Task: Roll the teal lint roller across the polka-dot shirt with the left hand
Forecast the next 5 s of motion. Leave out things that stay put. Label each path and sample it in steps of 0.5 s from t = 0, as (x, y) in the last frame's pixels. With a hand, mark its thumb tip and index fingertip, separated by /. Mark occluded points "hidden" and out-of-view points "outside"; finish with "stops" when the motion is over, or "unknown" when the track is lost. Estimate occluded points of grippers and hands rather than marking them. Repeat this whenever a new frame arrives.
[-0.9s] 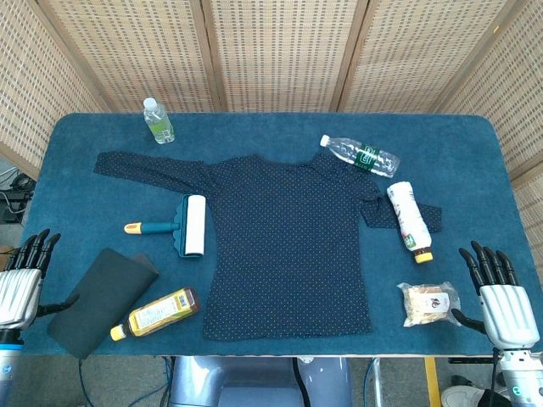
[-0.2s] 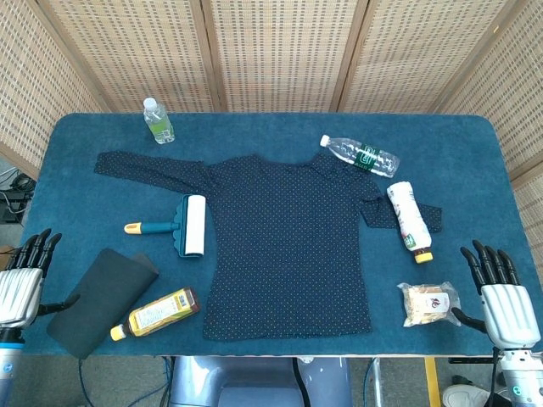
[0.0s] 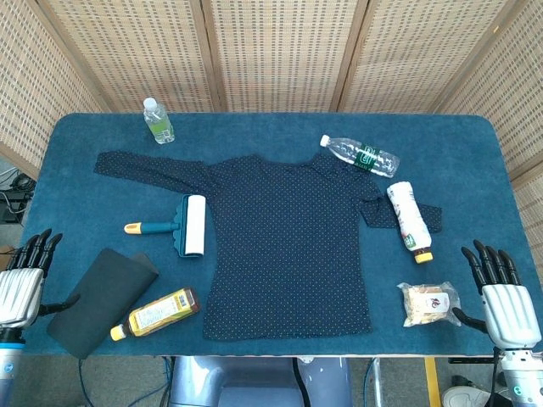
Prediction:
teal lint roller: (176, 226) (176, 226) (176, 226) (176, 226) (176, 226) (176, 226) (176, 226) (175, 229) (182, 220) (202, 217) (216, 223)
left robot hand: (80, 295)/(62, 234) (84, 289)/(67, 228) (107, 261)/(103, 230) (118, 240)/(118, 216) (132, 237)/(134, 214) (143, 236)/(146, 215) (153, 238)/(155, 219) (155, 240)/(156, 224) (157, 231)/(158, 217) (177, 225)/(179, 212) (190, 228)/(194, 216)
right robot hand: (453, 309)/(462, 248) (454, 309)/(463, 248) (458, 307)/(468, 246) (463, 305)/(474, 245) (466, 303)/(478, 244) (469, 301)/(482, 242) (470, 300)/(485, 241) (469, 299)/(485, 240) (471, 299)/(488, 239) (477, 296)/(496, 237) (480, 297)/(499, 238)

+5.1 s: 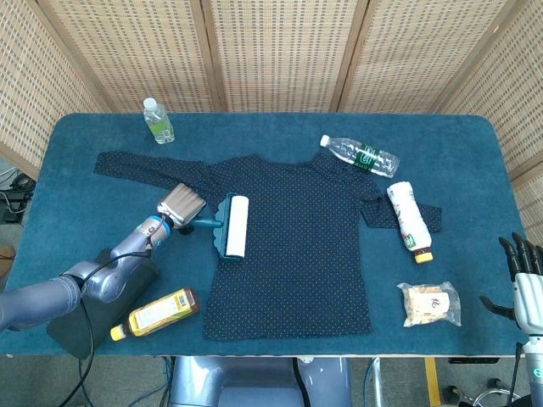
teal lint roller: (218, 225) (229, 229) (252, 232) (276, 236) (252, 233) (209, 228) (238, 231) (277, 243) (245, 233) (215, 225) (191, 218)
left robot hand: (193, 229)/(197, 217) (205, 232)/(211, 220) (229, 235)/(237, 223) (257, 238)/(265, 227) (235, 235)/(241, 225) (188, 231)/(195, 220) (218, 234)/(226, 223) (259, 245)/(266, 235) (225, 236)/(232, 225) (191, 232)/(197, 219) (166, 227)/(172, 213)
right robot hand: (480, 297)/(500, 238) (480, 297)/(500, 238) (480, 297)/(501, 238) (482, 298)/(502, 239) (478, 299)/(496, 241) (470, 302)/(486, 242) (472, 300)/(489, 242) (473, 300)/(491, 242) (469, 301)/(485, 242) (466, 303)/(481, 243) (464, 304)/(476, 245)

